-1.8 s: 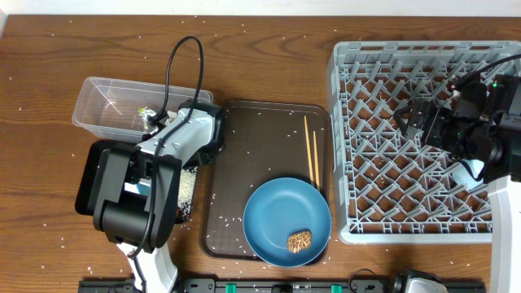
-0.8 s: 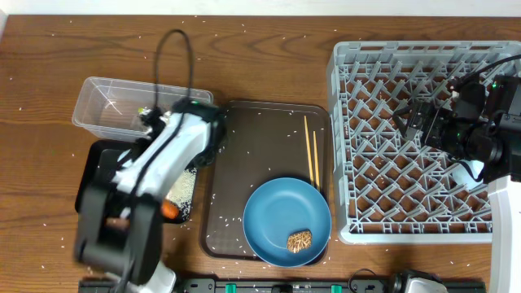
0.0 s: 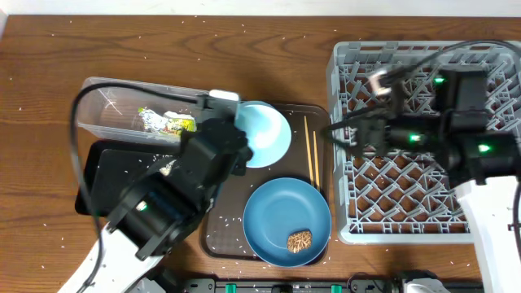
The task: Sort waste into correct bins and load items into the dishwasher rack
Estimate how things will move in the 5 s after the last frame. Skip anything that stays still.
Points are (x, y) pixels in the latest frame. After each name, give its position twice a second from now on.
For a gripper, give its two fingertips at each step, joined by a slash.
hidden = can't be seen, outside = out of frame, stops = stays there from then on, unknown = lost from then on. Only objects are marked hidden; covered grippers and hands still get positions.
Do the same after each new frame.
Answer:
light blue bowl: (260, 134) (277, 138) (282, 134) (290, 127) (333, 117) (375, 108) (426, 96) (468, 90) (471, 92) (464, 91) (451, 90)
robot's left gripper: (226, 123)/(227, 124) (248, 125)/(249, 125) (256, 125)/(257, 126) (261, 119)/(267, 121) (261, 118)/(285, 127) (260, 118)/(292, 130) (260, 118)/(293, 131) (255, 120)/(296, 136) (253, 123)/(295, 139) stops
robot's right gripper: (323, 130)/(340, 119) (284, 146)/(305, 127) (300, 126)/(302, 125) (306, 116)/(307, 116) (317, 111)/(317, 111) (354, 109)/(354, 109) (468, 103)/(468, 103) (484, 95)/(484, 95) (492, 95)/(492, 95) (479, 92)/(479, 92) (465, 91)/(466, 91)

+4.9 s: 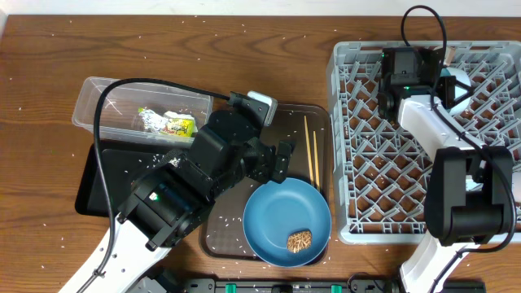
light blue bowl: (456, 90) (439, 96) (432, 103) stops
dark blue plate: (287, 221) (287, 221) (287, 221) (287, 221) (287, 221) (287, 221) (286, 223) (273, 214) (203, 199) (152, 181) (135, 160)
brown food scrap: (299, 241) (299, 241) (299, 241) (299, 241) (299, 241) (299, 241) (297, 242) (284, 235) (220, 211) hidden hidden
wooden chopstick: (309, 160) (309, 160) (309, 160) (309, 160) (309, 160) (309, 160) (309, 161) (310, 171) (311, 177) stops
robot's left gripper: (251, 126)/(294, 142) (251, 126)/(294, 142) (251, 126)/(294, 142) (249, 126)/(294, 143) (214, 160)/(252, 171) (226, 203)/(255, 211) (240, 222)/(255, 229) (236, 218)/(237, 218) (148, 196)/(149, 196) (95, 181)/(96, 180) (112, 152)/(112, 152)
robot's right gripper: (471, 91)/(471, 91) (438, 97)/(458, 89) (427, 101)/(452, 90) (376, 111)/(411, 103) (308, 145)/(334, 140) (311, 139)/(339, 139) (330, 124)/(357, 129) (329, 124)/(356, 129) (328, 123)/(356, 127) (327, 118)/(356, 122) (326, 115)/(356, 120)

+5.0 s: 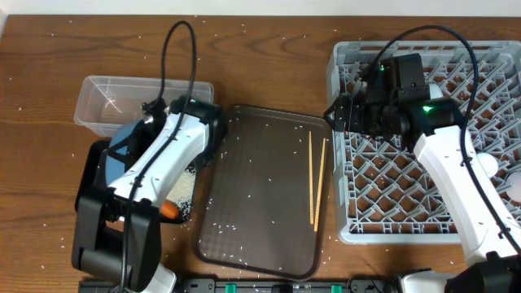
dark blue plate: (135, 160) (167, 149) (200, 137) (232, 127) (250, 122) (269, 114) (384, 90) (495, 69) (500, 74) (489, 86) (472, 90)
robot's left gripper: (112, 152)/(112, 152) (104, 159)/(105, 159) (115, 158)/(116, 158) (181, 131)/(182, 131) (202, 125)/(203, 125) (207, 115)/(240, 116) (207, 113)/(249, 116) (207, 114)/(249, 117) (206, 117)/(248, 119) stops
robot's right gripper: (326, 115)/(356, 120) (326, 116)/(356, 120) (324, 117)/(354, 120) (294, 109)/(311, 105) (280, 121)/(284, 119) (296, 113)/(296, 113) (426, 106)/(426, 106) outside outside (506, 100)/(508, 101) (475, 103)/(506, 105)

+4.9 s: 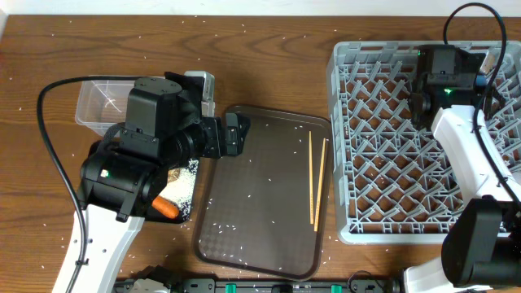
dark blue plate: (472, 90) hidden (426, 127) stops
wooden chopstick: (311, 177) (311, 177) (311, 177) (311, 177) (311, 177) (311, 174) (310, 166) (309, 159) (367, 143) (355, 143) (354, 149)
robot's left gripper: (206, 120)/(248, 122) (205, 122)/(247, 124) (205, 122)/(247, 124) (204, 140)/(246, 144) (207, 166)/(239, 168) (159, 167)/(205, 165) (150, 172)/(197, 171) stops
robot's right gripper: (483, 101)/(503, 103) (436, 107)/(473, 106) (357, 112)/(390, 107) (329, 128)/(355, 123) (311, 145)/(330, 142) (298, 162)/(316, 163) (304, 171)/(304, 171) (306, 148)/(306, 148) (370, 132)/(370, 132) (341, 136)/(358, 135) (303, 160)/(320, 159)

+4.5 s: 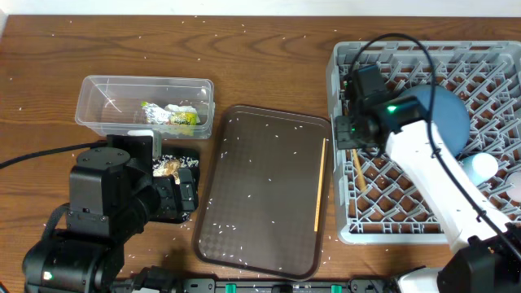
wooden chopstick: (354, 143) (354, 149) (354, 154) stops
wooden chopstick: (320, 185) (320, 185) (318, 185) (310, 185) (317, 174) (356, 135) (355, 151) stops
robot's right gripper: (337, 137)/(355, 136) (303, 162)/(321, 162) (304, 179)/(322, 179) (304, 176)/(306, 176) (302, 166)/(302, 166) (369, 127)/(369, 127) (351, 134)/(371, 134) (351, 158)/(396, 151) (373, 201)/(421, 191) (392, 187)/(449, 173) (370, 176)/(417, 165)

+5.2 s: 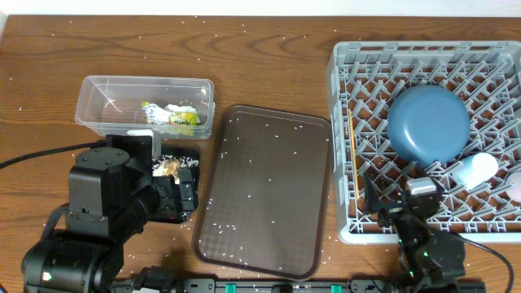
robot's left gripper: (149, 172)/(197, 171) (149, 172)/(197, 171) (149, 172)/(197, 171) (140, 157)/(189, 155) (118, 152)/(170, 151) (121, 169)/(168, 166) (140, 167)/(182, 165) stops

